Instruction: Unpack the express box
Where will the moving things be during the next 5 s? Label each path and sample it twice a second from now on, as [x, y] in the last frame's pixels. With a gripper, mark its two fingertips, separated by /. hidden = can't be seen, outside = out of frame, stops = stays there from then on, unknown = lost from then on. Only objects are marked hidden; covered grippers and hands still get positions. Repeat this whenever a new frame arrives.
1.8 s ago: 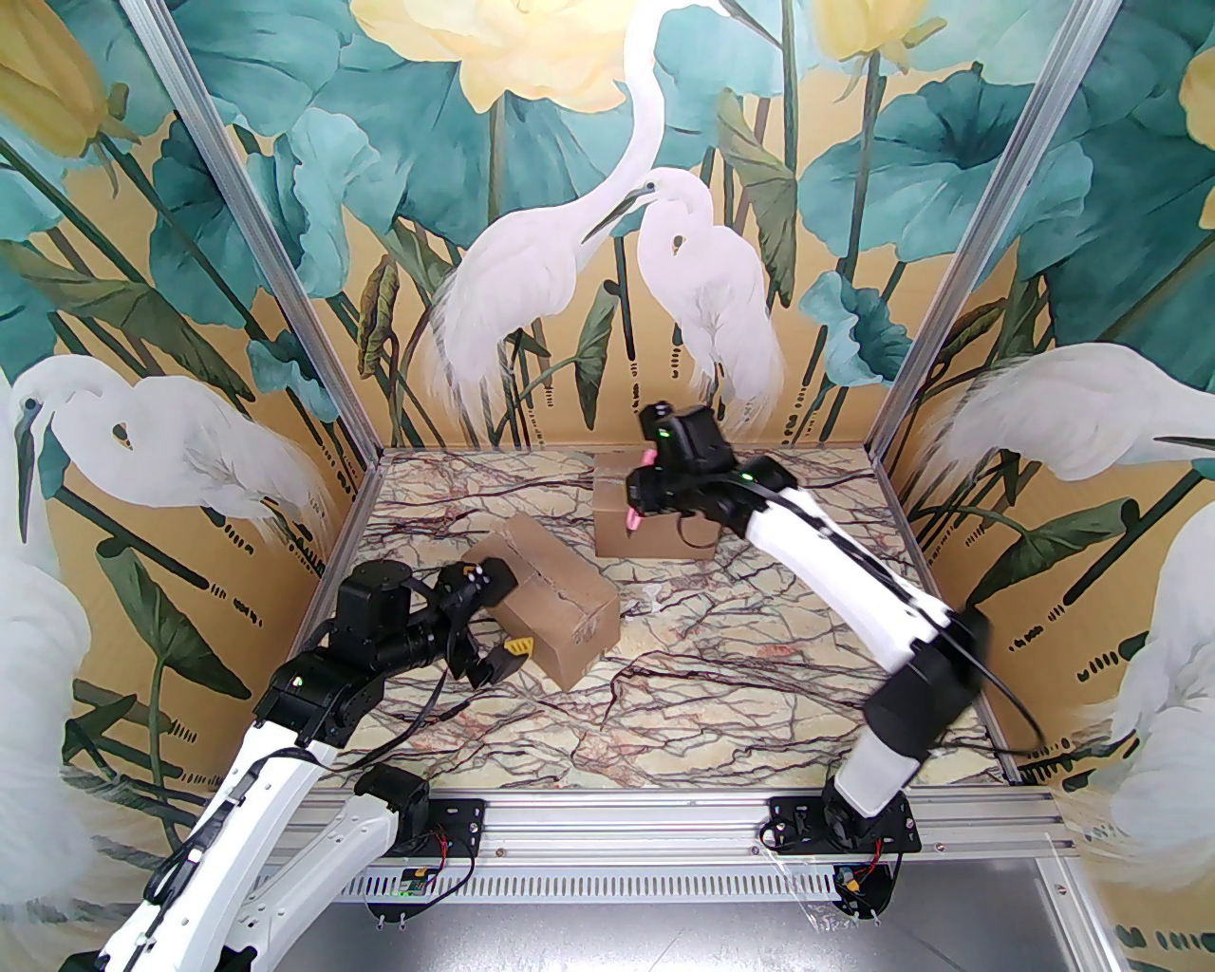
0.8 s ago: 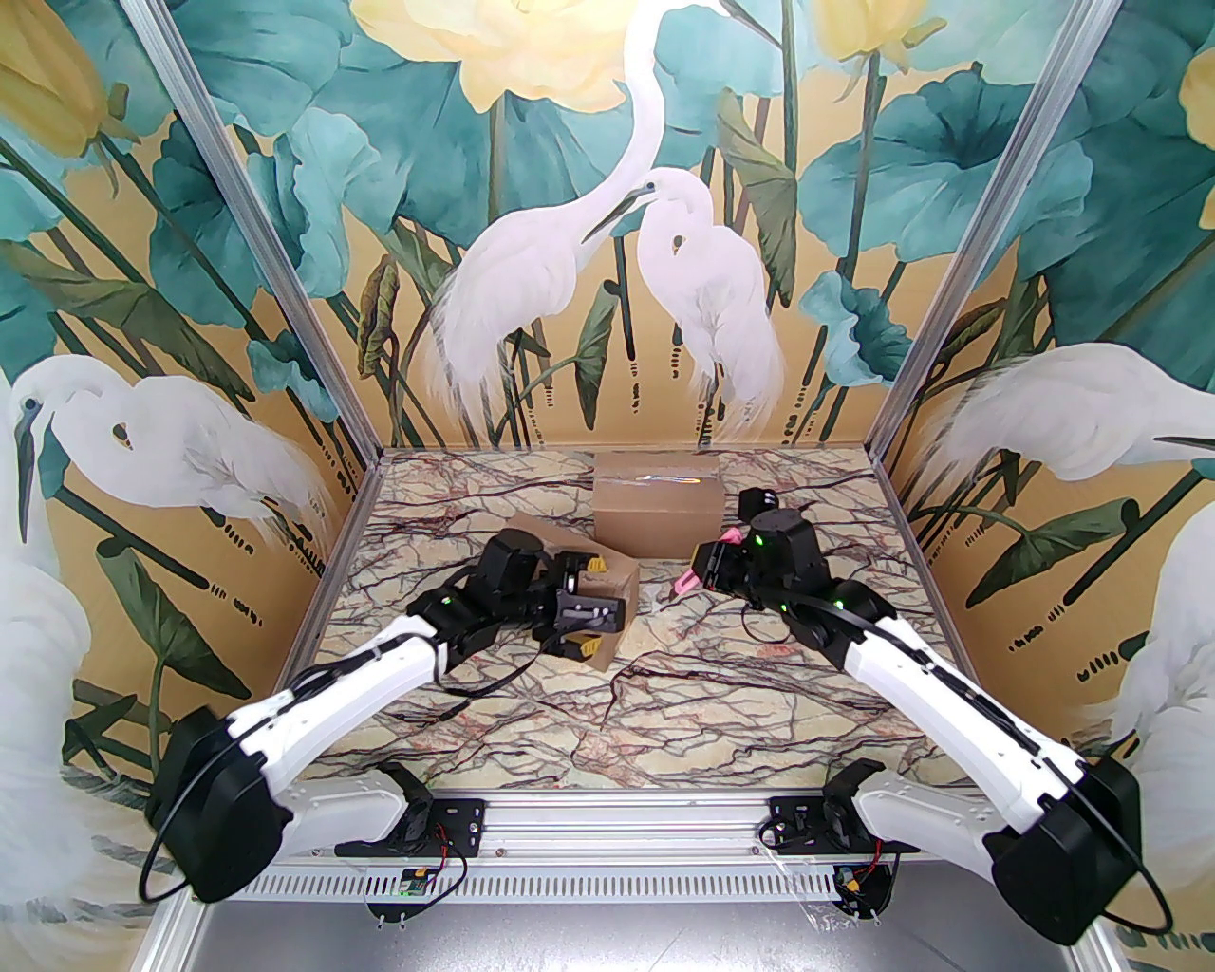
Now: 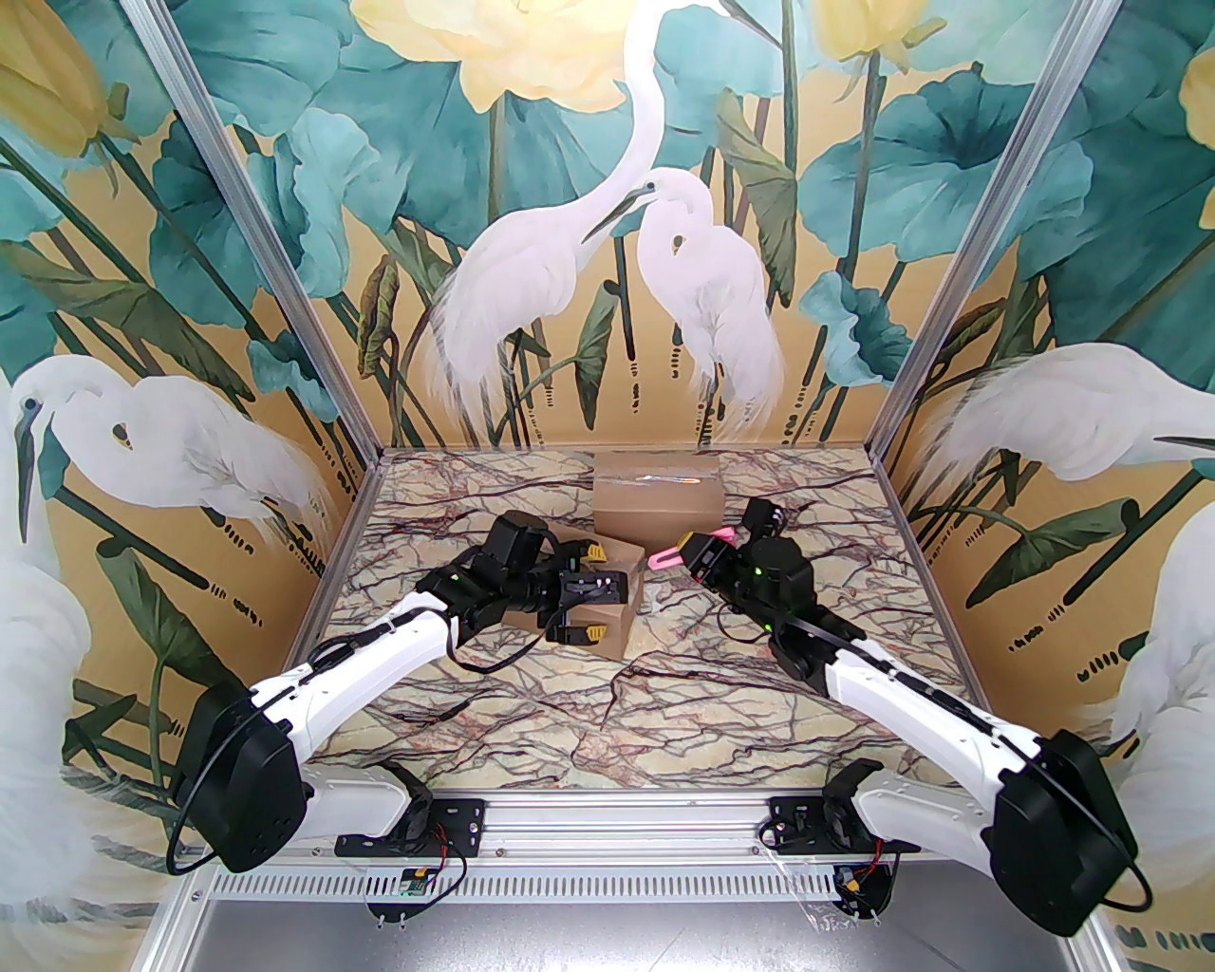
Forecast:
pink utility knife: [691, 549] [693, 545] [695, 542] [693, 542] [691, 543] [690, 543] [685, 541] [681, 541] [670, 552] [670, 551] [664, 558]
left gripper: [604, 632]/[602, 552] [605, 630]/[604, 551] [607, 627]/[605, 549] [607, 626]/[606, 549] [607, 626]/[606, 550] [607, 623]/[604, 549] [606, 618]/[601, 549] [613, 609]/[596, 543] [609, 619]/[600, 543] [615, 617]/[600, 541] [609, 629]/[599, 551]

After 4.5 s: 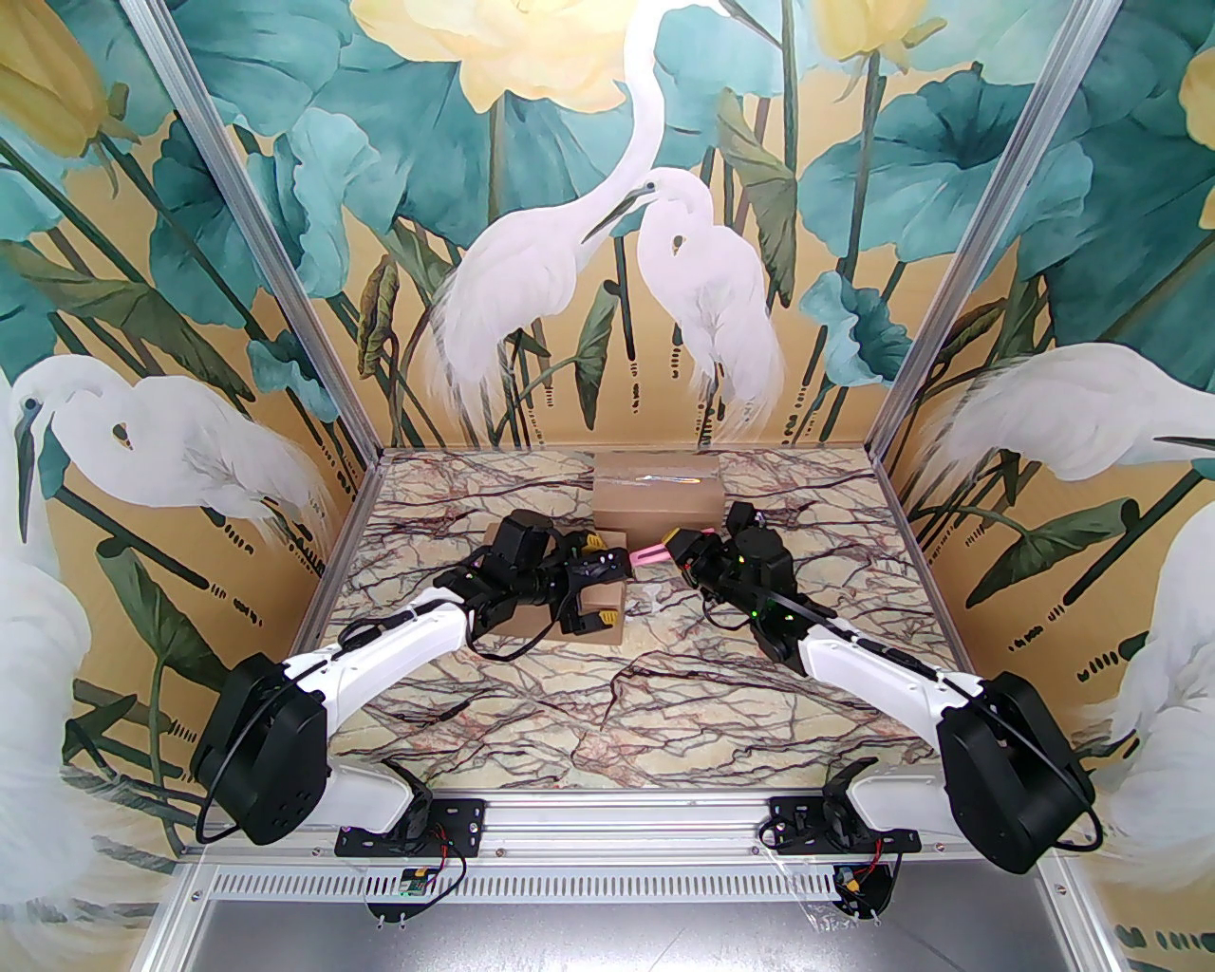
cardboard box with label: [554, 581] [550, 593] [547, 602] [553, 602] [570, 601] [582, 598] [586, 593] [590, 589] [599, 599] [598, 593] [586, 581]
pink utility knife: [670, 551] [664, 558] [659, 563] [667, 565] [680, 575] [691, 581] [699, 575] [708, 569] [717, 579] [730, 586] [735, 588]
left gripper: [615, 617]/[600, 541] [609, 629]/[599, 551] [606, 636]/[598, 557] [614, 633]/[600, 554] [615, 639]/[604, 559] [618, 639]/[607, 559] [631, 627]/[614, 553] [644, 615]/[621, 547] [648, 622]/[626, 553] [642, 619]/[621, 549] [627, 609]/[607, 541]
right gripper: [674, 556]/[668, 537] [670, 565]/[662, 545] [667, 570]/[658, 550] [674, 571]/[667, 551] [688, 580]/[681, 560] [698, 585]/[692, 564] [706, 581]/[699, 561] [714, 577]/[706, 558] [725, 587]/[720, 566] [739, 593]/[733, 572] [743, 593]/[737, 573]

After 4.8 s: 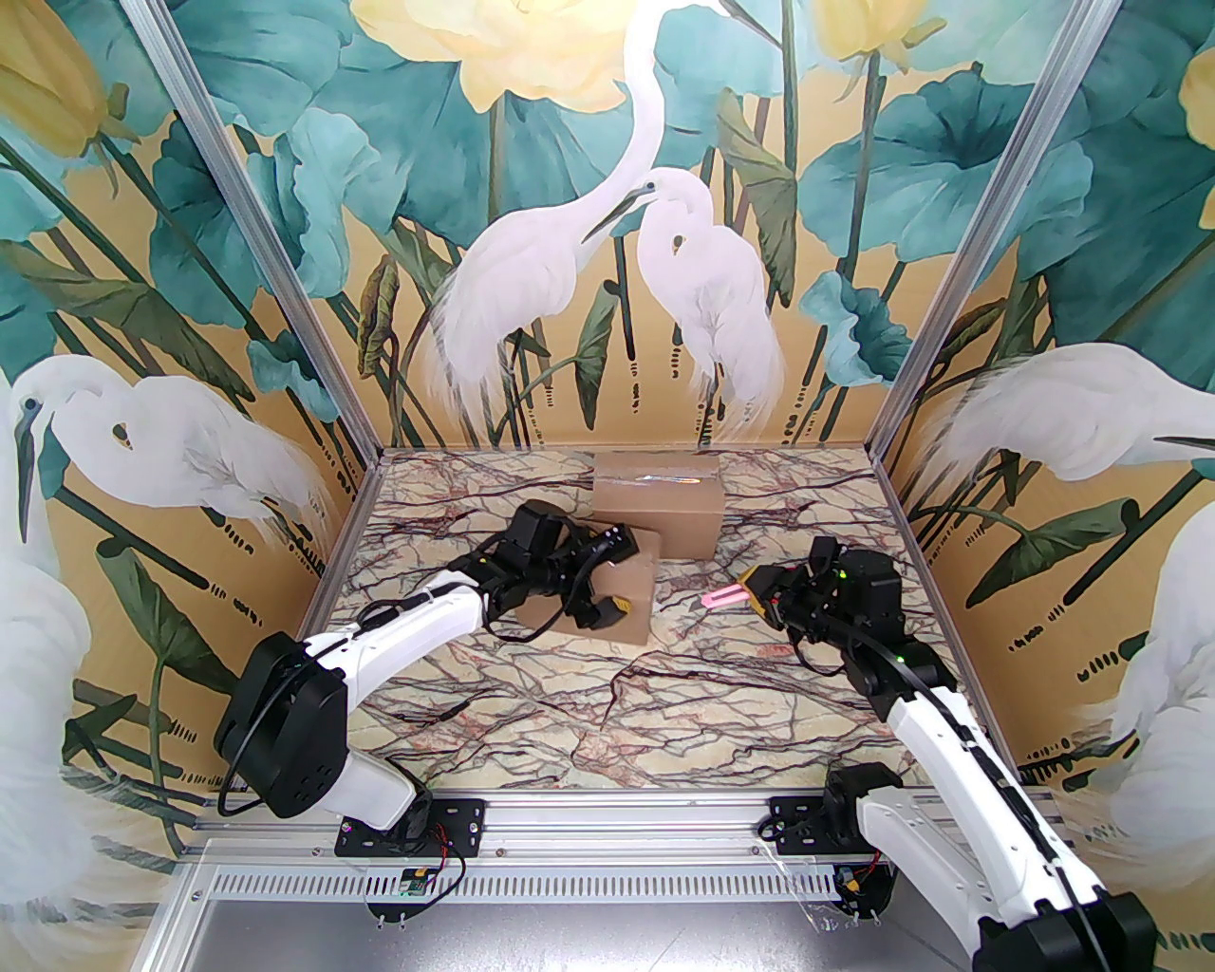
pink utility knife: [742, 590] [725, 584] [708, 577] [726, 586] [745, 599] [754, 609] stops
left gripper: [630, 607]/[609, 539] [623, 612]/[603, 544] [615, 617]/[596, 549] [615, 618]/[593, 545] [611, 614]/[586, 543] [606, 609]/[579, 543] [566, 592]/[562, 573] [552, 587]/[543, 568] [559, 574]/[551, 556] [566, 561]/[558, 545] [560, 564]/[553, 549]
right gripper: [750, 596]/[744, 575] [734, 589]/[727, 569] [718, 581]/[710, 562] [734, 590]/[727, 571] [752, 604]/[743, 585] [759, 615]/[746, 594] [775, 585]/[757, 564] [638, 543]/[634, 528] [628, 564]/[625, 548] [619, 584]/[615, 569] [591, 584]/[587, 569]

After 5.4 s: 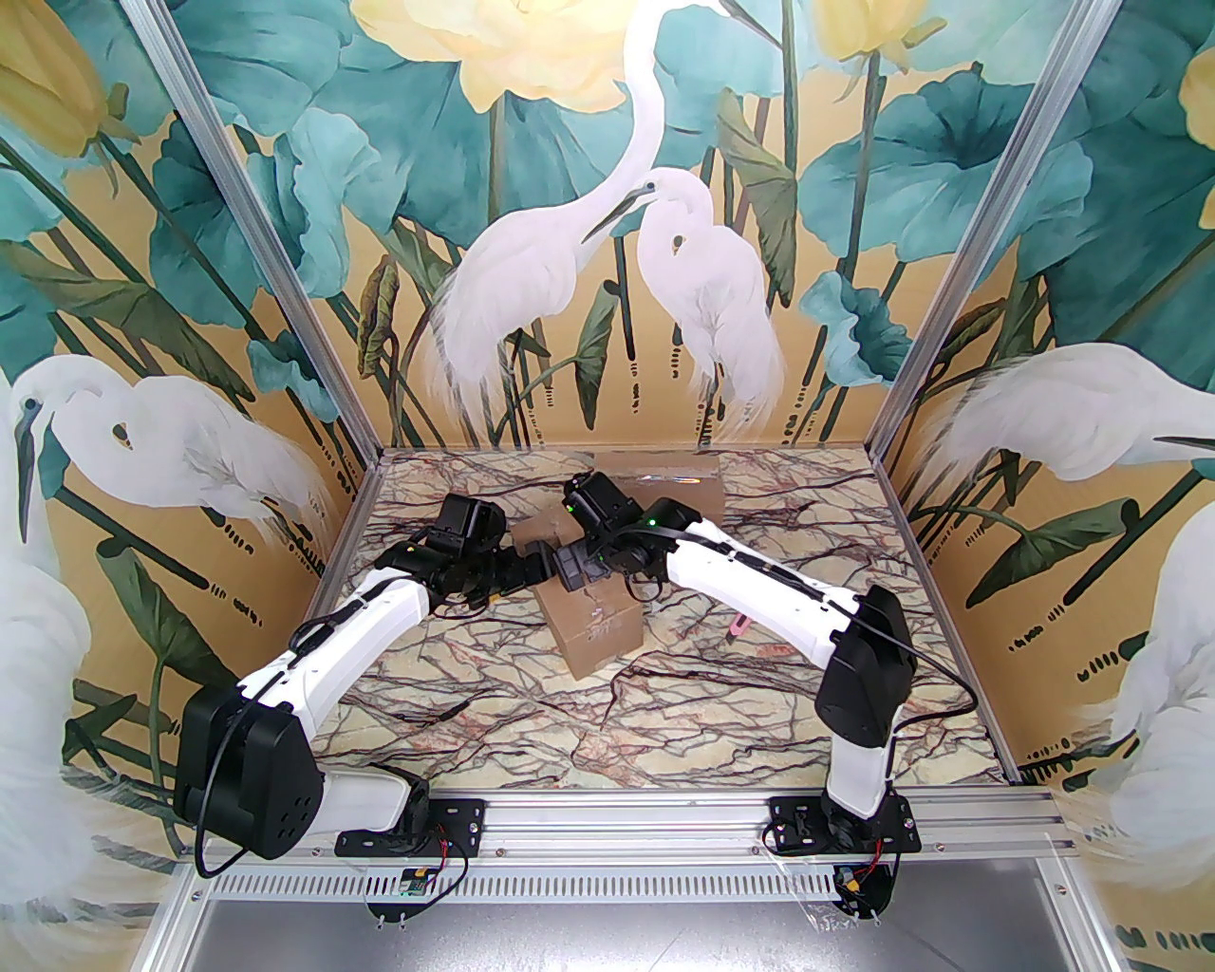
left gripper: [552, 569]/[547, 554] [551, 569]/[545, 554] [552, 568]/[547, 552] [560, 549]/[554, 535] [567, 531]/[561, 518] [572, 528]/[566, 514] [576, 534]/[571, 521] [561, 537]/[556, 524] [544, 540]/[540, 526] [537, 543]/[535, 530] [554, 551]/[552, 538]
right gripper: [566, 579]/[560, 566] [570, 583]/[564, 569] [575, 587]/[570, 573] [593, 568]/[587, 555] [610, 550]/[604, 537] [615, 546]/[609, 533] [612, 551]/[606, 538] [614, 552]/[608, 538] [619, 550]/[613, 536] [628, 545]/[625, 532] [632, 544]/[629, 531]

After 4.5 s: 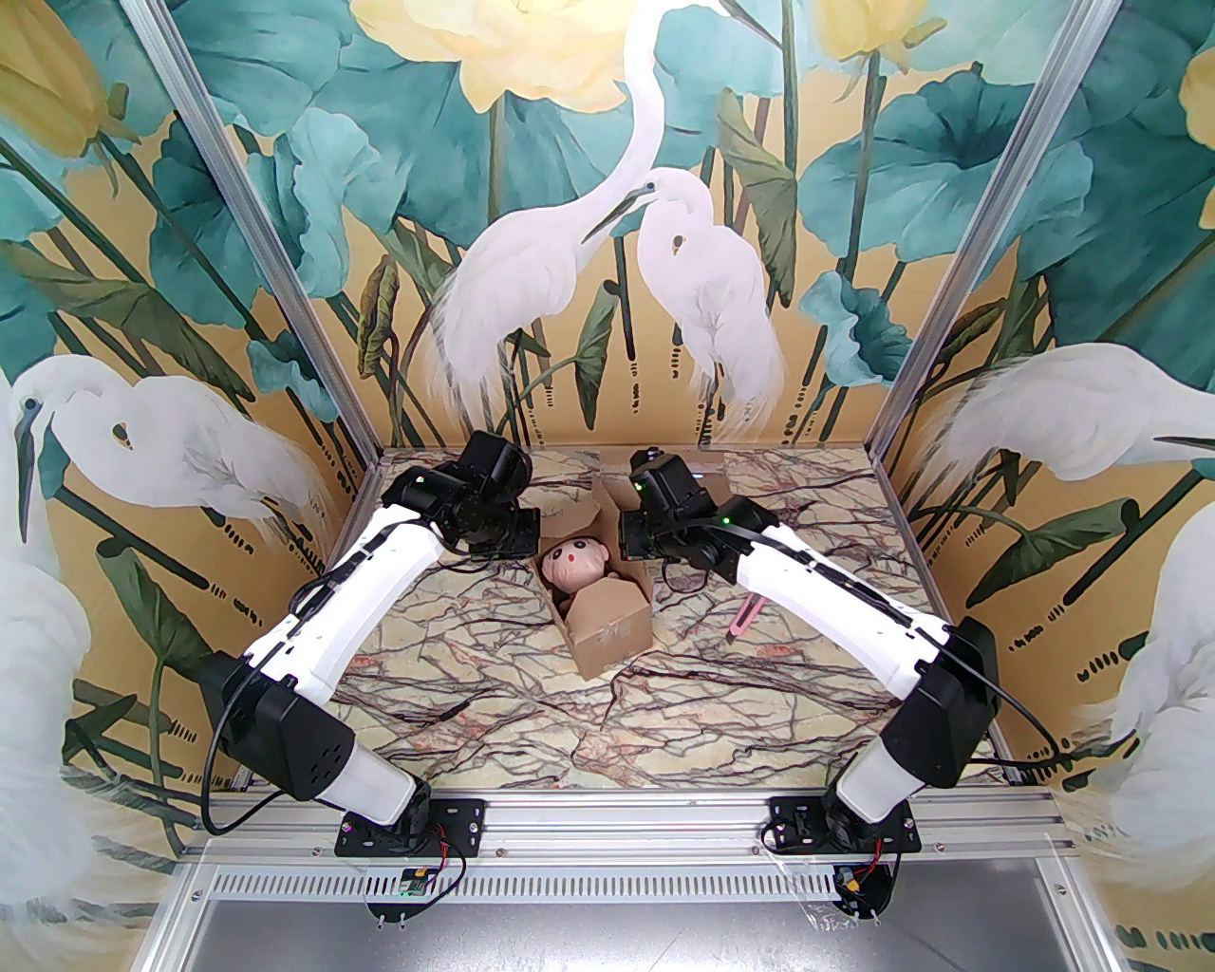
cardboard box with label: [592, 589] [594, 587] [596, 586] [596, 583] [587, 572] [578, 559] [571, 544] [573, 553] [573, 547] [571, 532] [575, 530]
plain taped cardboard box: [666, 501] [672, 501] [677, 501] [683, 501] stops
plush doll in striped shirt: [583, 579] [587, 577] [591, 575] [593, 571] [589, 562] [581, 549] [571, 535] [576, 541] [579, 535] [571, 524] [573, 522]
left gripper: [537, 543]/[535, 530] [554, 551]/[552, 538] [570, 559]/[568, 546] [579, 565]/[577, 552] [559, 563]/[560, 550] [547, 559]/[549, 546] [542, 554]/[544, 540] [541, 563]/[544, 550] [541, 564]/[545, 551] [543, 552]/[545, 539] [545, 554]/[547, 541]
right gripper: [628, 545]/[625, 532] [632, 544]/[629, 531] [637, 543]/[634, 530] [639, 544]/[637, 530] [634, 549]/[634, 534] [622, 551]/[620, 536] [605, 552]/[598, 537] [605, 525]/[597, 510] [615, 480]/[609, 465] [570, 513]/[566, 497] [560, 511]/[558, 496]

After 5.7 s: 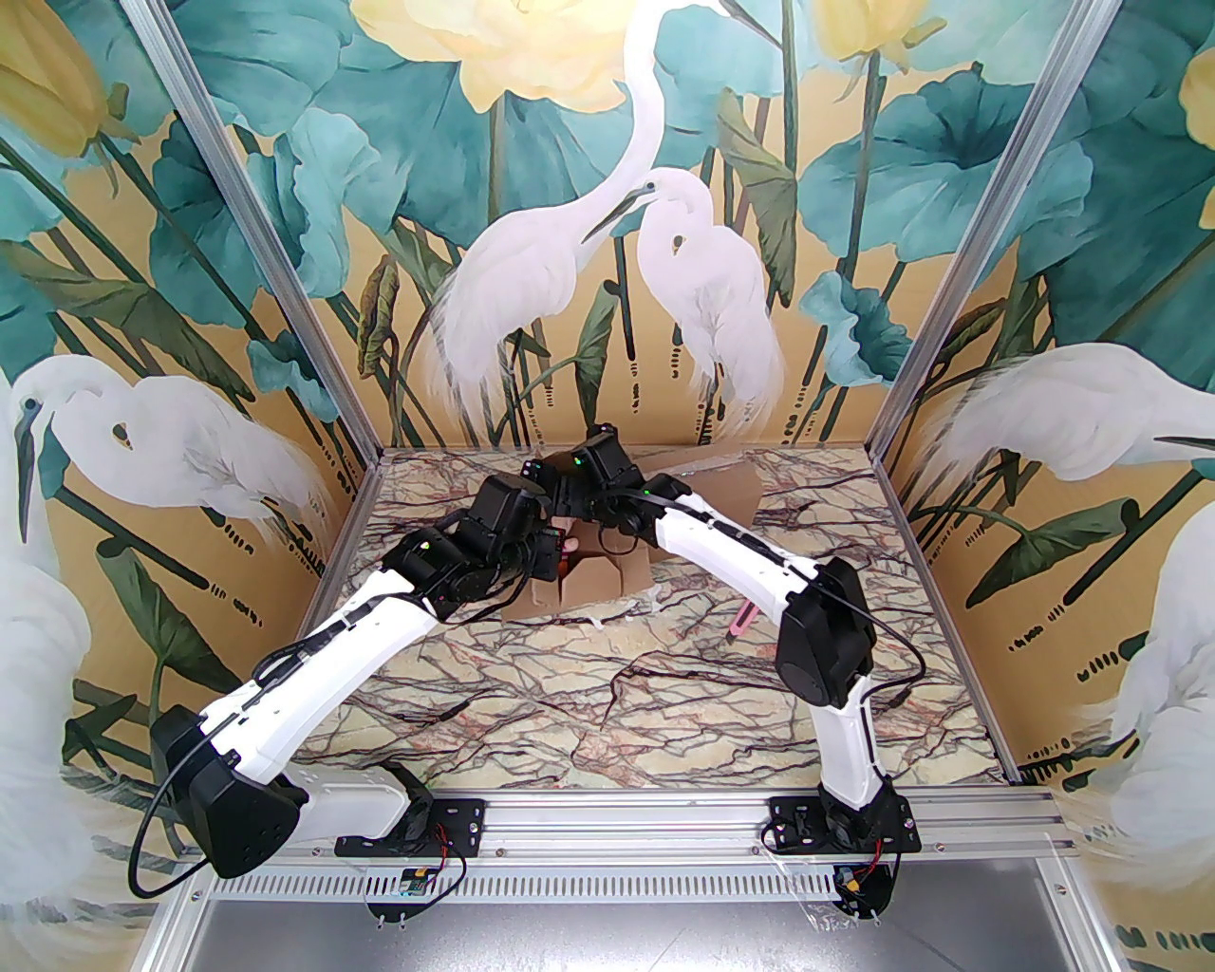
cardboard box with label: [579, 541] [586, 547] [601, 552] [607, 562] [607, 574] [607, 587] stops
plush doll in striped shirt: [571, 532] [577, 537] [590, 543] [599, 552] [603, 565] [607, 577] stops
right gripper: [554, 501]/[552, 486] [569, 527]/[566, 511] [585, 549]/[580, 534] [587, 556]/[581, 541] [585, 558]/[577, 544] [583, 560]/[573, 547] [581, 534]/[572, 520] [577, 501]/[568, 486] [591, 524]/[572, 514] [604, 547]/[576, 542] [615, 566]/[579, 564]

